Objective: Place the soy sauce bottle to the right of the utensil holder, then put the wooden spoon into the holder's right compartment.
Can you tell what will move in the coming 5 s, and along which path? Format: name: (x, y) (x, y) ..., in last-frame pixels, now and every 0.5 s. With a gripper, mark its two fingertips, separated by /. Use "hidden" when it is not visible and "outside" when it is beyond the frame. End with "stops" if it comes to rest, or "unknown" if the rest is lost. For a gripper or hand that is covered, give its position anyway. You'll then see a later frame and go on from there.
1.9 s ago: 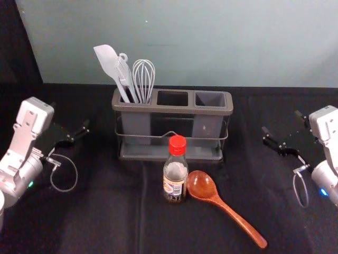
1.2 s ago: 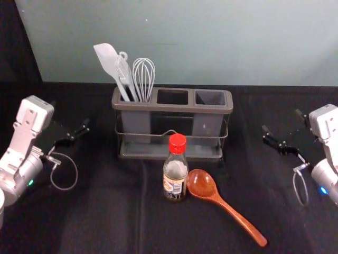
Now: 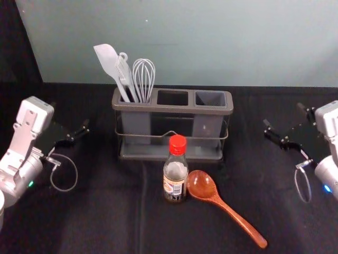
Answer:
soy sauce bottle with red cap: (175, 170) (175, 170) (175, 170) (175, 170) (175, 170) (175, 170) (175, 170) (175, 170) (176, 169) (182, 166) (187, 163)
robot's right gripper: (266, 122)/(298, 106) (276, 119)/(311, 103) (283, 140)/(313, 119) (248, 171)/(268, 142) (206, 170)/(224, 140) (179, 164)/(196, 134) (165, 161)/(182, 132) (162, 159)/(179, 130) (164, 155)/(177, 133) (168, 149)/(174, 138) (172, 143)/(179, 131)

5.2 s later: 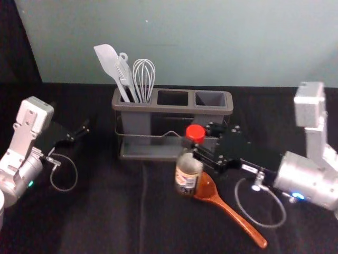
soy sauce bottle with red cap: (190, 162) (250, 158) (277, 139) (266, 123) (253, 118) (250, 121) stops
robot's right gripper: (183, 141)/(190, 129) (258, 139)/(268, 129) (281, 117)/(292, 109) (262, 98)/(272, 92) (249, 96)/(259, 89) (248, 100)/(257, 94) (247, 99)/(259, 92) (242, 102)/(265, 88) (242, 94)/(268, 74) (207, 139)/(230, 115) (186, 179)/(207, 155)

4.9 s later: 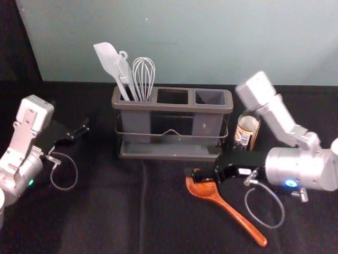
wooden spoon: (220, 203) (220, 203) (220, 203) (220, 203) (220, 203) (220, 203) (220, 203) (220, 201) (216, 192) (213, 162) (215, 113)
robot's right gripper: (188, 175)/(209, 151) (185, 187)/(205, 164) (187, 192)/(207, 169) (187, 194)/(207, 172) (186, 195)/(206, 173) (186, 196)/(205, 174) (185, 196)/(205, 174) (187, 194)/(203, 176) (184, 190)/(200, 171) (180, 152)/(198, 131) (187, 97)/(211, 74)

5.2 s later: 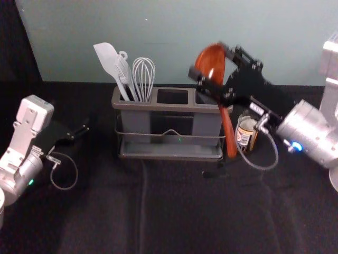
wooden spoon: (218, 91) (216, 52) (210, 35) (204, 36) (203, 45) (205, 56) (208, 64) (210, 79) (210, 90) (208, 96) (208, 97)
robot's right gripper: (191, 72)/(216, 49) (191, 25)/(217, 4) (184, 12)/outside (179, 12)/outside (177, 22)/(201, 6) (181, 36)/(203, 20) (188, 42)/(211, 27) (195, 57)/(217, 42) (194, 71)/(215, 56) (192, 77)/(213, 62) (191, 77)/(212, 63)

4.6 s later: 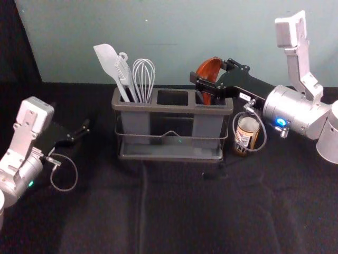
robot's right gripper: (192, 77)/(212, 63) (191, 77)/(212, 63) (190, 79)/(215, 61) (201, 68)/(231, 51) (236, 100)/(271, 88) (254, 131)/(292, 120) (253, 147)/(289, 137) (249, 150)/(284, 140) stops

